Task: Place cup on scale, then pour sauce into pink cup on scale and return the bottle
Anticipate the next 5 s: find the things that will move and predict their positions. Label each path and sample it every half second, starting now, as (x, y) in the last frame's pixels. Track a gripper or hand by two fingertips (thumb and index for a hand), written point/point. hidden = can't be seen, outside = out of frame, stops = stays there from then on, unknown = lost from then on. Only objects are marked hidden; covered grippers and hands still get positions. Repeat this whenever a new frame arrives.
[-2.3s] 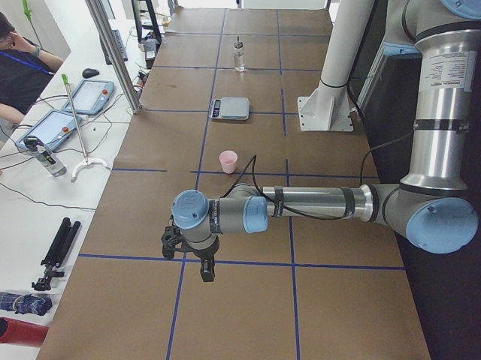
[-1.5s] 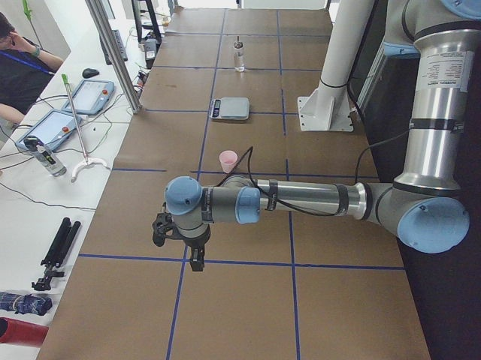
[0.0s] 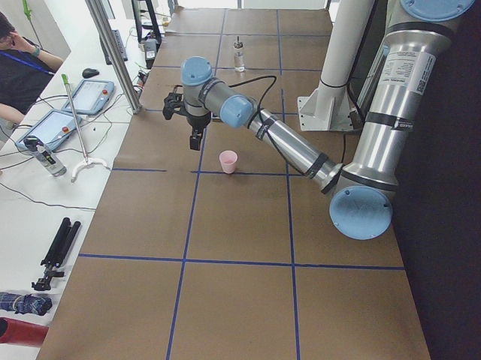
pink cup: (228, 161) (228, 161) (228, 161) (228, 161) (228, 161) (228, 161) (228, 161) (228, 161) (229, 155) (231, 145) (232, 136)
hand on the left: outside outside outside outside outside outside (3, 36)/(1, 29) (3, 37)/(1, 31) (11, 51)/(11, 46) (23, 73)/(27, 69) (34, 94)/(42, 91)
robot's left gripper: (197, 150)/(203, 129) (215, 162)/(216, 143) (228, 172)/(226, 153) (227, 167)/(225, 150) (224, 169)/(222, 152) (229, 171)/(228, 154) (230, 173)/(229, 156) (231, 174)/(230, 158) (231, 172)/(231, 164) (232, 165)/(231, 164) (234, 140)/(234, 139)

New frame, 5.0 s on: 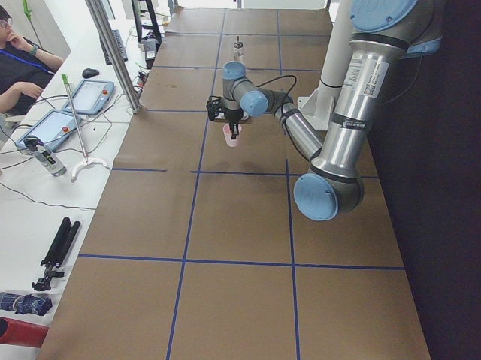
pink cup: (232, 135) (231, 121) (230, 108) (229, 95) (231, 97) stops
hand on the right: (9, 36)/(8, 29) (8, 39)/(7, 33) (7, 42)/(5, 37) (6, 45)/(3, 40) (5, 44)/(1, 40) (7, 45)/(4, 40) (10, 45)/(7, 39) (13, 43)/(12, 38) (15, 42)/(16, 36) stops
hand on the left: (35, 95)/(43, 92) (37, 91)/(46, 88) (40, 88)/(49, 85) (42, 84)/(52, 81) (41, 88)/(49, 84) (43, 83)/(51, 78) (46, 79)/(54, 73) stops
robot's left gripper: (234, 138)/(234, 137) (231, 111)/(231, 111) (231, 95)/(231, 94) (234, 98)/(233, 98) (236, 100)/(236, 100) (236, 102)/(236, 101) (238, 105)/(234, 96) (242, 103)/(236, 91) (239, 103)/(235, 89) (237, 110)/(234, 95) (235, 111)/(233, 96)
robot's right gripper: (237, 3)/outside (236, 3)/outside (236, 2)/outside (236, 2)/outside (235, 2)/outside (235, 2)/outside (235, 2)/outside (234, 2)/outside outside (244, 4)/outside (254, 23)/(255, 16)

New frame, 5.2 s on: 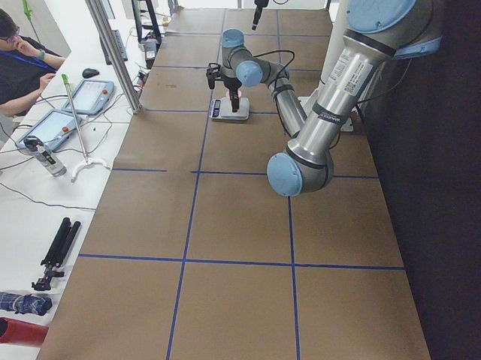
robot's left gripper: (235, 112)/(233, 97) (235, 121)/(235, 106) (226, 141)/(232, 126) (218, 153)/(226, 137) (217, 154)/(225, 139) (216, 156)/(225, 141) stops
robot's right gripper: (255, 31)/(257, 23) (258, 42)/(258, 33) (256, 42)/(256, 34) (251, 46)/(250, 39) (252, 51)/(250, 42) (252, 55)/(250, 47) (251, 60)/(249, 51) (250, 62)/(248, 53) (249, 62)/(247, 53) (247, 62)/(245, 53) (243, 66)/(242, 56)

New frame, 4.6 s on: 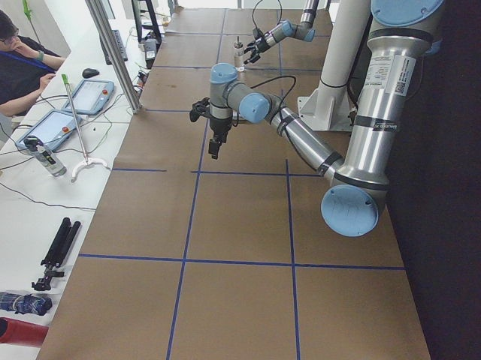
clear glass sauce bottle: (239, 56) (239, 56) (239, 56) (239, 56) (239, 56) (236, 51) (232, 45) (230, 44) stops
robot's left gripper: (215, 158)/(224, 143) (215, 159)/(224, 144) (215, 159)/(223, 144) (215, 158)/(223, 143) (215, 158)/(223, 143) (215, 158)/(223, 143) (214, 157)/(223, 142) (207, 168)/(219, 154) (202, 173)/(215, 159) (197, 177)/(209, 162) (192, 179)/(205, 164)
robot's right gripper: (246, 64)/(244, 54) (243, 66)/(241, 56) (241, 65)/(240, 56) (240, 66)/(238, 56) (239, 65)/(238, 56) (234, 62)/(233, 55) (231, 54)/(229, 47) (229, 52)/(227, 44) (227, 52)/(224, 43) (225, 54)/(222, 44) (223, 54)/(220, 43)

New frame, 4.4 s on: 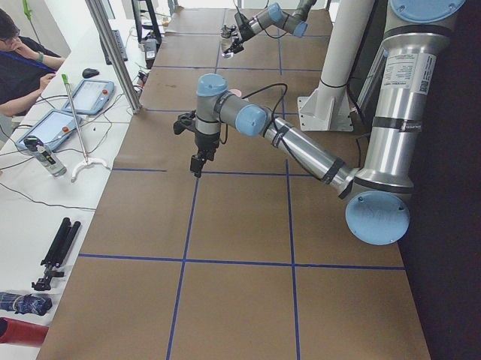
clear glass sauce bottle: (226, 43) (227, 46) (229, 48) (230, 51) (231, 56) (228, 58) (225, 60) stops
robot's left gripper: (198, 176)/(211, 161) (194, 179)/(207, 163) (186, 188)/(202, 173) (184, 204)/(200, 188) (184, 212)/(199, 196) (185, 217)/(199, 200) (185, 220)/(199, 203) stops
robot's right gripper: (226, 54)/(223, 44) (223, 54)/(220, 44) (225, 55)/(222, 44) (230, 61)/(226, 49) (228, 65)/(225, 53) (223, 67)/(221, 54) stops

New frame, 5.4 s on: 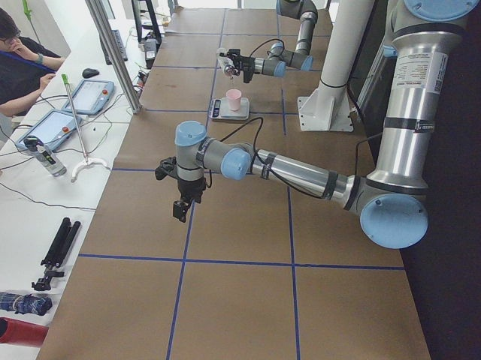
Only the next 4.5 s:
clear glass sauce bottle: (226, 63) (226, 63) (226, 63) (226, 63) (226, 63) (226, 62) (226, 61) (227, 57) (227, 52) (228, 49)

